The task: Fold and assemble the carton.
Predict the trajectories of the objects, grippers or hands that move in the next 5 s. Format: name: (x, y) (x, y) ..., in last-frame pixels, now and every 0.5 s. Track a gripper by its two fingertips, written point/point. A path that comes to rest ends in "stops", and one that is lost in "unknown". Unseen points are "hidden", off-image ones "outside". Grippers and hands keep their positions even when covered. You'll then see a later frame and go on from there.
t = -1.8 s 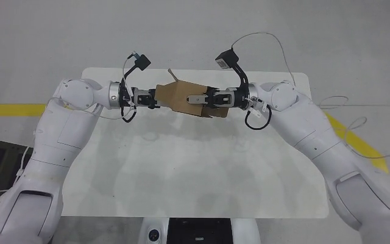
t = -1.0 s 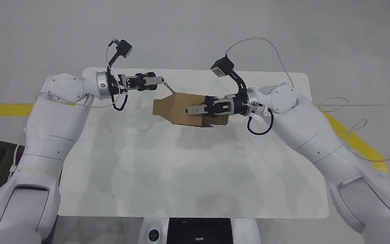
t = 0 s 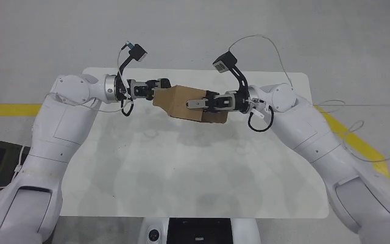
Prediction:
brown cardboard carton: (190, 104) (190, 104) (200, 106) (204, 107) (203, 106) (203, 106) (200, 106) (200, 104) (199, 105) stops
robot's left gripper: (170, 87)/(171, 94) (168, 88)/(169, 94) (161, 82)/(162, 87) (168, 88)/(176, 105) (161, 84)/(173, 95) (165, 85)/(175, 95) (164, 84)/(173, 93) (168, 87)/(176, 98) (174, 90)/(179, 102) (176, 94)/(181, 105) (174, 93)/(178, 103)
robot's right gripper: (186, 104)/(186, 104) (186, 104)/(186, 104) (197, 108)/(197, 108) (199, 105)/(199, 105) (196, 104)/(196, 104) (192, 106)/(192, 106) (192, 105)/(192, 104) (189, 102)/(189, 102) (188, 103)/(188, 103) (186, 104)/(186, 104) (187, 107)/(186, 107)

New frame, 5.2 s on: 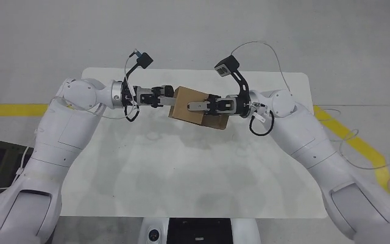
brown cardboard carton: (198, 107) (197, 106) (203, 115) (206, 123) (207, 130) (204, 128) (201, 126) stops
robot's left gripper: (174, 94)/(177, 103) (177, 96)/(178, 104) (171, 91)/(175, 102) (161, 80)/(168, 111) (161, 93)/(168, 128) (155, 95)/(162, 131) (155, 96)/(161, 132) (156, 96)/(162, 133) (149, 88)/(158, 124) (149, 88)/(158, 124) (153, 93)/(163, 129)
robot's right gripper: (188, 106)/(187, 106) (186, 106)/(186, 106) (190, 114)/(190, 114) (194, 128)/(194, 128) (191, 133)/(191, 133) (187, 128)/(189, 128) (193, 119)/(199, 121) (204, 113)/(208, 113) (210, 105)/(211, 104) stops

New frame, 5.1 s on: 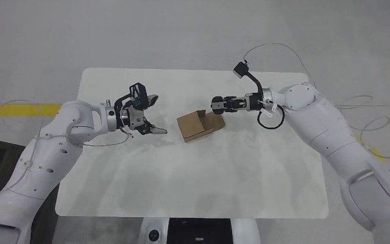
brown cardboard carton: (200, 125) (199, 125) (200, 125) (199, 126) (198, 127) (198, 127) (197, 127) (196, 127) (195, 128) (193, 129) (191, 129)
robot's left gripper: (157, 98)/(166, 135) (170, 109)/(181, 145) (179, 112)/(190, 145) (182, 112)/(191, 145) (182, 110)/(190, 144) (181, 111)/(189, 144) (180, 110)/(188, 143) stops
robot's right gripper: (210, 106)/(210, 106) (218, 124)/(218, 124) (219, 133)/(219, 133) (209, 131)/(210, 131) (199, 133)/(199, 133) (192, 131)/(192, 131) (196, 128)/(196, 128) (206, 124)/(206, 124) (200, 128)/(201, 128) (192, 133)/(192, 133) (187, 132)/(187, 132)

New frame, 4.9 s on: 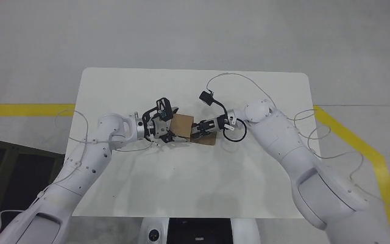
brown cardboard carton: (191, 129) (191, 129) (191, 126) (191, 125) (191, 124) (190, 123) (188, 121) (189, 122) (190, 122) (188, 122) (184, 124)
robot's right gripper: (187, 132)/(188, 132) (185, 131)/(185, 131) (200, 123)/(200, 123) (214, 123)/(218, 124) (213, 130)/(217, 132) (207, 131)/(212, 134) (205, 122)/(209, 126) (210, 124)/(216, 128) (202, 124)/(208, 128) (198, 119)/(203, 123) (195, 121)/(198, 125)

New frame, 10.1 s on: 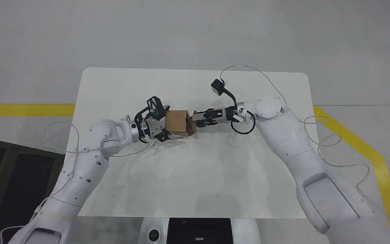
robot's left gripper: (169, 108)/(182, 139) (169, 108)/(182, 140) (170, 108)/(183, 140) (170, 108)/(183, 140) (162, 106)/(176, 137) (158, 106)/(168, 138) (160, 108)/(170, 141) (165, 107)/(177, 139) (171, 109)/(184, 140) (171, 105)/(187, 135) (169, 102)/(187, 131)
robot's right gripper: (191, 118)/(195, 120) (191, 119)/(193, 121) (190, 123)/(193, 124) (187, 124)/(191, 125) (193, 113)/(200, 119) (205, 107)/(210, 112) (206, 104)/(210, 113) (210, 115)/(213, 128) (204, 116)/(206, 129) (203, 109)/(202, 124) (198, 106)/(197, 117)

